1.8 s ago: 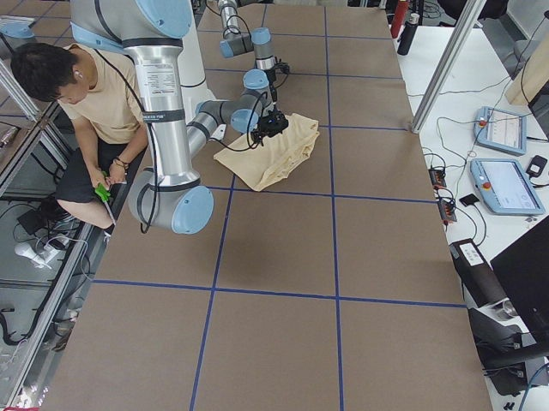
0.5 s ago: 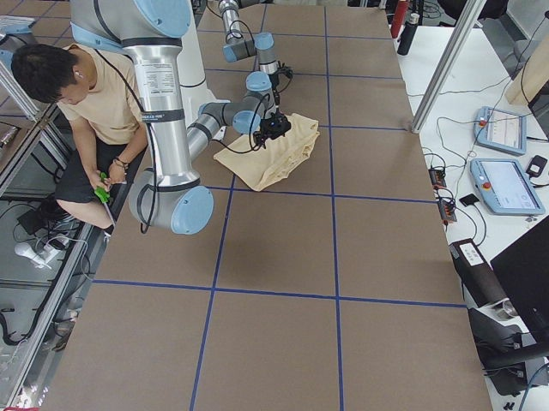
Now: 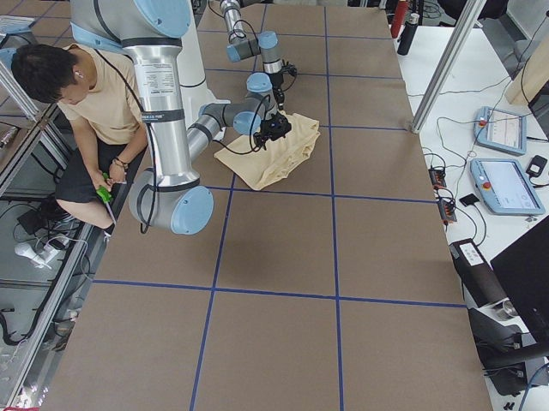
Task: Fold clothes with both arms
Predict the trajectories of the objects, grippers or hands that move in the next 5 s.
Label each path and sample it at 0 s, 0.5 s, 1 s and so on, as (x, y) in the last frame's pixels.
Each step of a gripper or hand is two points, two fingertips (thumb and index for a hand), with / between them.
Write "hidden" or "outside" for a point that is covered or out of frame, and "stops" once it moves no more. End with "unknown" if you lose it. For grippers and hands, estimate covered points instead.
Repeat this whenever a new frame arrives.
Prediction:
pale yellow shirt: (270, 150) (293, 134) (314, 120) stops
robot's left gripper: (283, 110)/(283, 110) (317, 94)/(317, 94) (350, 93)/(351, 94) (361, 85)/(362, 87) stops
robot's right gripper: (283, 138)/(266, 149) (284, 139)/(266, 150) (289, 133)/(273, 144) (287, 126)/(271, 137) (272, 124)/(256, 134) (275, 128)/(260, 136) (283, 126)/(267, 135) (280, 125)/(264, 133) (274, 125)/(259, 133) (274, 127)/(260, 135) (273, 129)/(263, 134)

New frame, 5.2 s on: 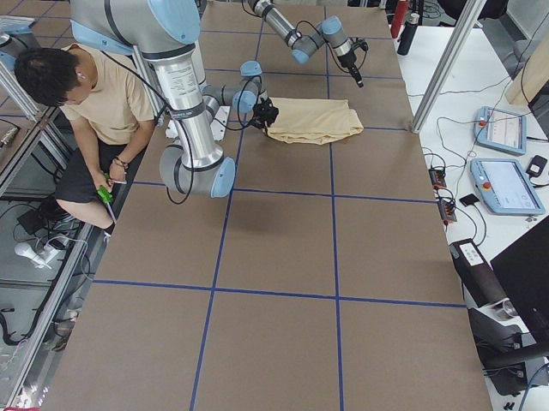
green-handled reacher stick: (108, 204) (109, 203) (110, 202) (110, 202) (109, 203) (109, 203) (107, 200) (106, 197) (104, 193) (105, 189) (106, 185)
hand on the left: (111, 188)/(104, 193) (112, 189)/(105, 193) (113, 189)/(106, 193) (112, 189)/(106, 193) (112, 188)/(105, 193) (112, 188)/(105, 193) (109, 184)/(101, 190) (105, 179)/(97, 185) (101, 175)/(94, 180) (103, 170)/(95, 175) (102, 166)/(94, 170)
robot's left gripper: (360, 84)/(362, 87) (359, 83)/(362, 86) (335, 81)/(338, 82) (292, 87)/(296, 87) (271, 95)/(275, 96) (264, 97)/(268, 99) (264, 98)/(267, 100) (262, 99)/(265, 100) (263, 99)/(263, 99) (259, 91)/(259, 91) (262, 78)/(262, 78)
robot's right gripper: (270, 131)/(267, 133) (273, 129)/(272, 129) (271, 126)/(270, 127) (265, 126)/(265, 127) (264, 126)/(264, 127) (264, 126)/(264, 127) (264, 126)/(264, 127) (264, 126)/(264, 126) (264, 126)/(264, 127) (263, 123)/(262, 123) (269, 115)/(268, 116)

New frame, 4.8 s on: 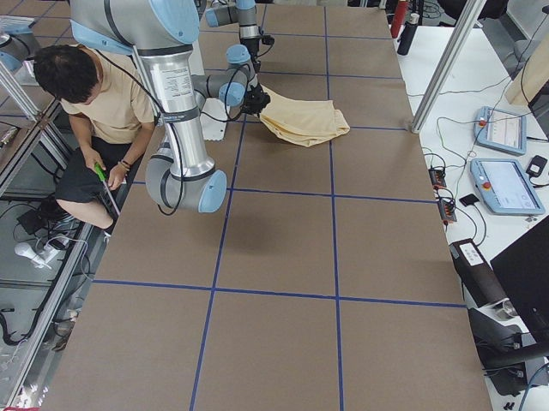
pale yellow shirt: (301, 118) (308, 120) (314, 121) (318, 122) stops
green-handled reacher stick: (106, 187) (106, 181) (106, 176) (109, 174) (107, 174) (99, 177) (91, 181) (80, 185) (67, 192) (59, 198) (58, 203)
hand on the left: (105, 168)/(96, 172) (97, 162)/(92, 167) (91, 157)/(88, 163) (97, 154)/(93, 161) (96, 154)/(90, 160) (87, 156)/(77, 160) (78, 157)/(63, 160) (68, 164)/(52, 167) (56, 178)/(44, 183) (48, 188)/(38, 195) (46, 195)/(36, 202)
hand on the right: (109, 183)/(112, 190) (108, 181)/(111, 190) (106, 180)/(111, 189) (107, 180)/(112, 190) (105, 182)/(111, 191) (99, 184)/(105, 193) (94, 186)/(99, 194) (84, 189)/(91, 199) (68, 196)/(77, 207) (60, 199)/(70, 211) outside
robot's left gripper: (256, 82)/(256, 83) (288, 76)/(288, 76) (319, 78)/(319, 78) (333, 85)/(334, 86) (344, 83)/(348, 84) (350, 65)/(352, 68) (358, 24)/(356, 28) outside outside outside outside
robot's right gripper: (261, 116)/(260, 117) (291, 116)/(290, 116) (318, 120)/(317, 121) (334, 130)/(334, 130) (367, 117)/(356, 126) (385, 122)/(374, 136) (394, 160)/(388, 179) (380, 201)/(380, 225) (355, 229)/(359, 256) (347, 234)/(351, 262) (346, 235)/(350, 263)

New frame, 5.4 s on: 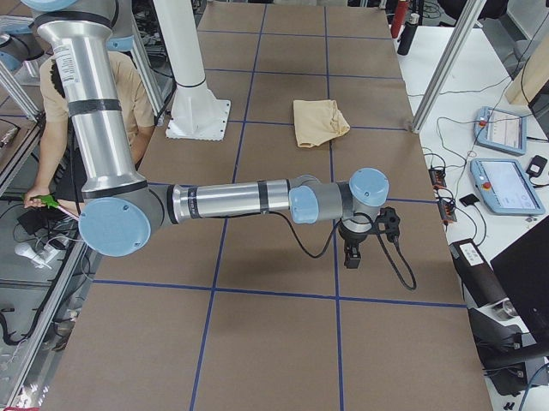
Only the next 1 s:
green-handled reacher stick: (57, 207) (70, 185) (83, 164)

